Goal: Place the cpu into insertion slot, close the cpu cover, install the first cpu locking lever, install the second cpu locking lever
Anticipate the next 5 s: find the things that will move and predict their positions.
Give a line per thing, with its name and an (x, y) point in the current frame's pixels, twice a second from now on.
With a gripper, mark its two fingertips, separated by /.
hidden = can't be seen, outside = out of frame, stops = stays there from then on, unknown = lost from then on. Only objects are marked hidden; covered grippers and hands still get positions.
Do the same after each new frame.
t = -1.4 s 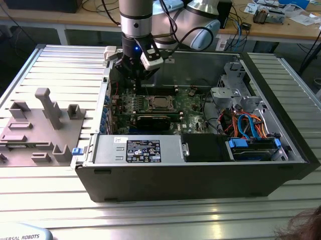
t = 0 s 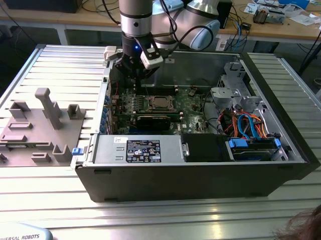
gripper: (138, 88)/(138, 88) (138, 87)/(138, 87) (138, 87)/(138, 87) (138, 86)/(138, 86) (138, 85)/(138, 85) (138, 84)/(138, 84) (139, 84)/(139, 84) (140, 84)/(140, 84) (142, 84)/(142, 84) (145, 84)/(145, 84) (147, 84)/(147, 84)

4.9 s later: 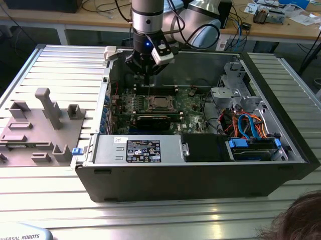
metal cpu locking lever: (149, 91) (155, 91) (159, 92) stops

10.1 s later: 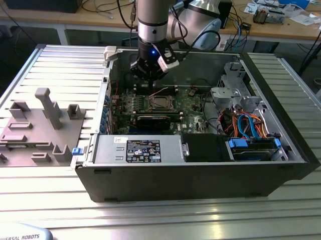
gripper: (150, 88)/(150, 88) (152, 89)/(152, 89) (153, 90)/(153, 90) (154, 90)/(154, 90) (155, 91)/(154, 91) (155, 91)/(155, 91) (155, 92)/(155, 92) (156, 93)/(156, 93) (158, 93)/(157, 93) (159, 94)/(159, 94) (161, 94)/(161, 94)

